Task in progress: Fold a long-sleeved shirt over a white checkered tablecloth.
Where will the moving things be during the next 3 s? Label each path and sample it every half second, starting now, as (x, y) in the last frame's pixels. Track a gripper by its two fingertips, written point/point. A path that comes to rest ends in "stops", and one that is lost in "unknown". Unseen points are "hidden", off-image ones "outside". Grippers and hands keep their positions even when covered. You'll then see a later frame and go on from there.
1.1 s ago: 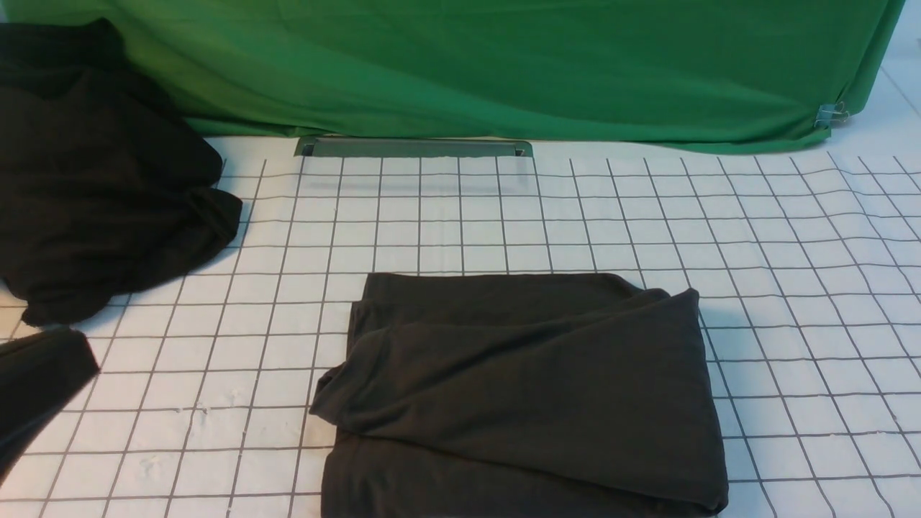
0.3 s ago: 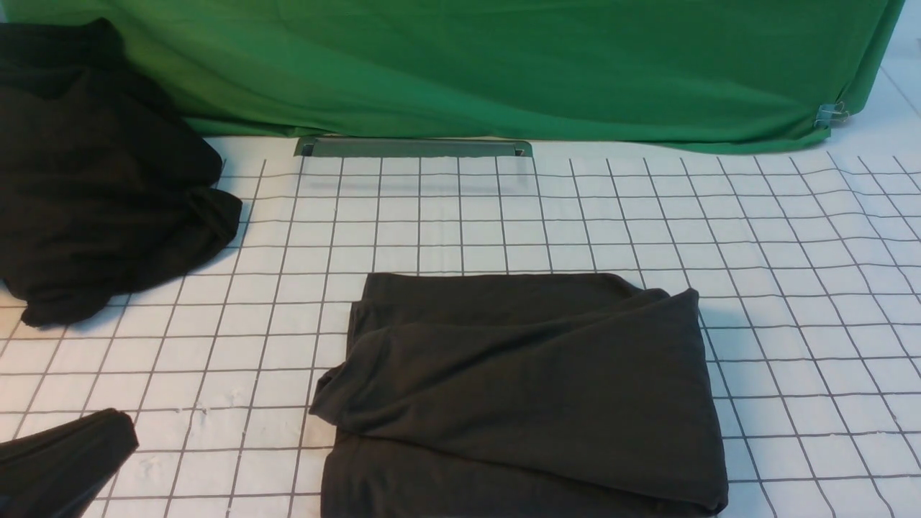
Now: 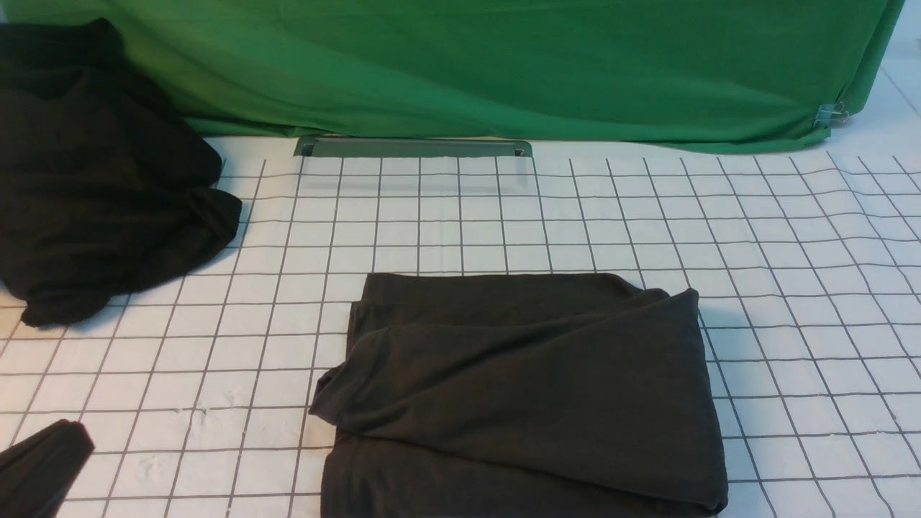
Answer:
robot's left gripper: (78, 436)/(79, 437) (10, 458)/(11, 458) (25, 477)/(26, 477) outside stops

